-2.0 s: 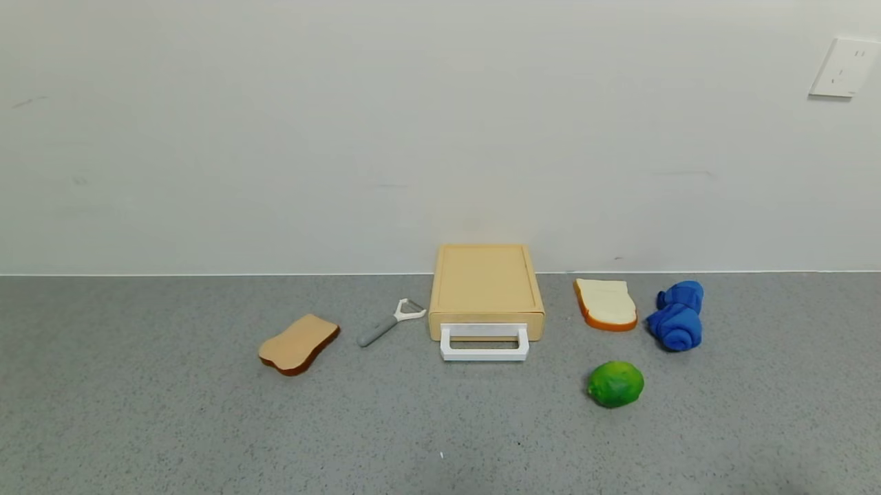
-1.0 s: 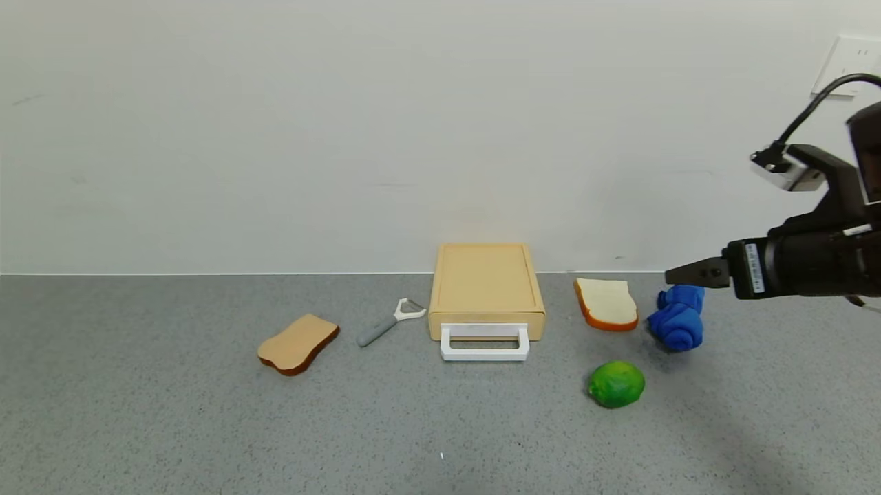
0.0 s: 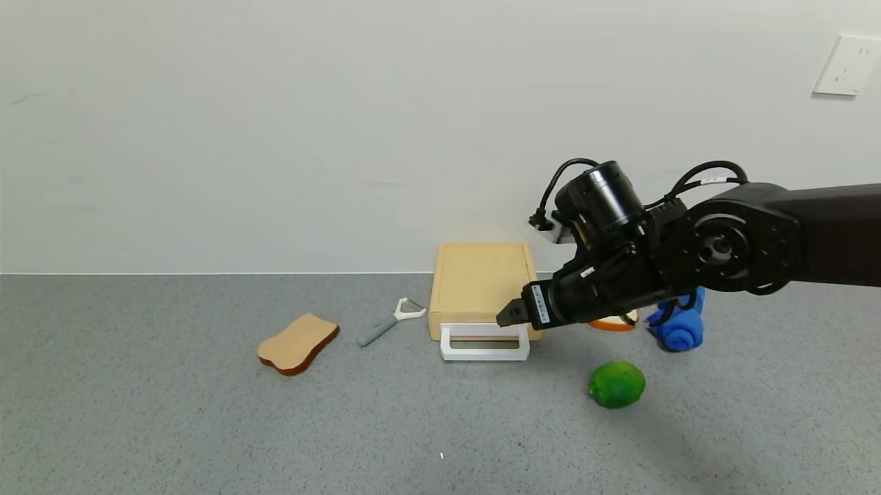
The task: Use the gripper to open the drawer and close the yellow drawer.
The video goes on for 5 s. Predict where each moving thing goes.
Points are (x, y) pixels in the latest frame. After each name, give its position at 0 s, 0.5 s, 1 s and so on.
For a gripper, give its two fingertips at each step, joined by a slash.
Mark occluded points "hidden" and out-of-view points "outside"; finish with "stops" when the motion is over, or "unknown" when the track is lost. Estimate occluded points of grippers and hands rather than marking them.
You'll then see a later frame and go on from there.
robot's right gripper: (500, 323)/(560, 313) (478, 332)/(535, 324) (497, 331)/(513, 329) (500, 332)/(503, 332) (498, 331)/(501, 331) (488, 319)/(491, 319) (473, 330)/(476, 330) (470, 339)/(473, 338) (469, 342)/(472, 342) (469, 345)/(472, 345) (472, 354)/(475, 354)

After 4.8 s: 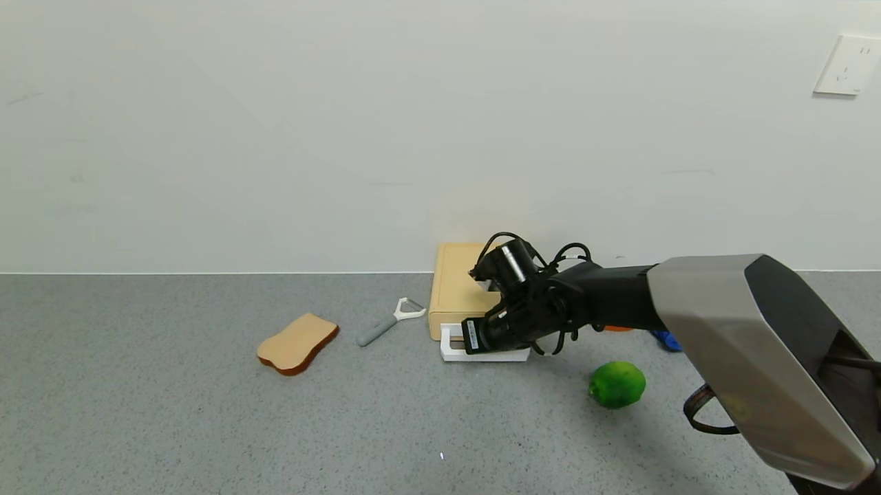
yellow drawer with white handle: (486, 304) (488, 310) (489, 321) (489, 338) (491, 352) (491, 361) (492, 368) (493, 373) stops
robot's right gripper: (470, 349)/(473, 348) (476, 362)/(479, 362) (478, 378)/(481, 378) (478, 398)/(482, 398) (479, 413)/(483, 413) (481, 425)/(484, 425) (479, 433)/(483, 432) (484, 443)/(488, 442) (485, 435)/(489, 435) (527, 418)/(531, 417) (612, 382)/(616, 380)

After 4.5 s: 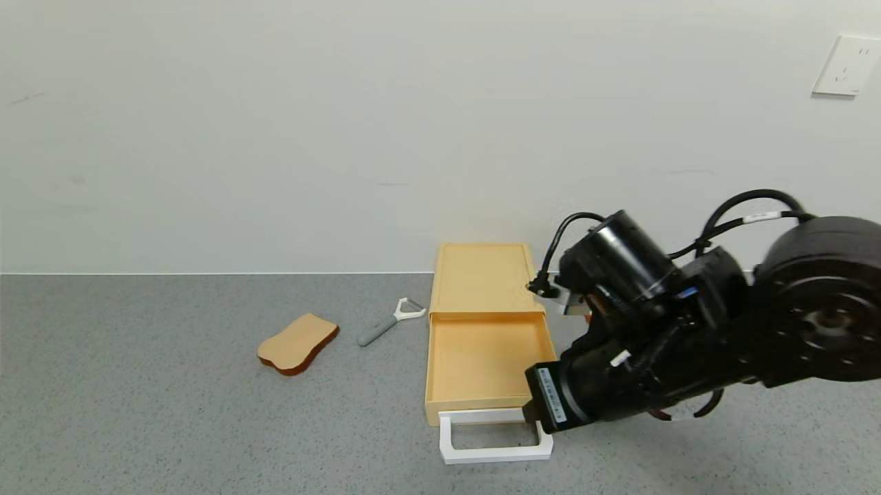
robot's right gripper: (532, 416)/(537, 415) (618, 381)/(622, 379) (674, 374)/(677, 373) (674, 380)/(676, 379) (649, 378)/(651, 377) (571, 394)/(574, 393) (508, 420)/(512, 418) (483, 433)/(487, 431) (475, 426)/(479, 424) (470, 420)/(474, 418) (464, 409)/(468, 408)

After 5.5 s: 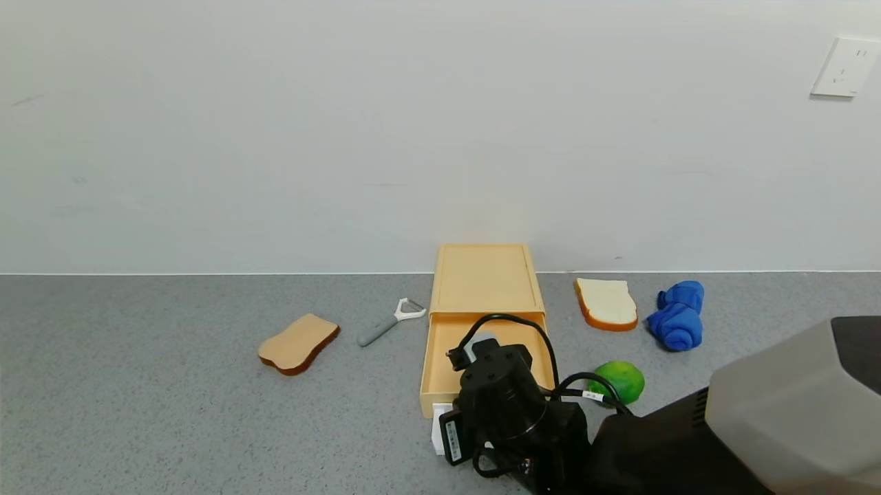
yellow drawer with white handle: (489, 373) (487, 370) (487, 370) (487, 370) (487, 370) (489, 367) (491, 358) (490, 351) (489, 342) (489, 332) (488, 320)
robot's right gripper: (465, 399)/(468, 397) (468, 396)/(472, 395) (475, 413)/(479, 411) (481, 415)/(485, 414) (489, 415)/(493, 414) (495, 405)/(499, 404) (500, 394)/(503, 393) (494, 382)/(498, 382) (492, 370)/(496, 369) (491, 355)/(495, 355) (490, 339)/(493, 339)

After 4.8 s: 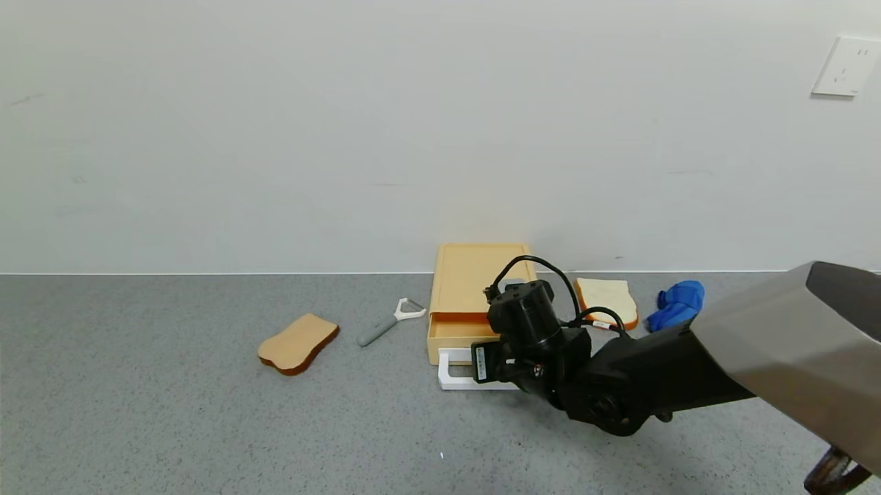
yellow drawer with white handle: (489, 325) (488, 313) (487, 305) stops
robot's right gripper: (491, 346)/(494, 346) (488, 331)/(491, 330) (487, 325)/(490, 325) (490, 320)/(492, 320) (489, 326)/(492, 326) (493, 336)/(496, 335) (516, 342)/(528, 337) (514, 356)/(553, 337) (558, 363)/(610, 340) (666, 372)/(731, 349) (816, 411)/outside

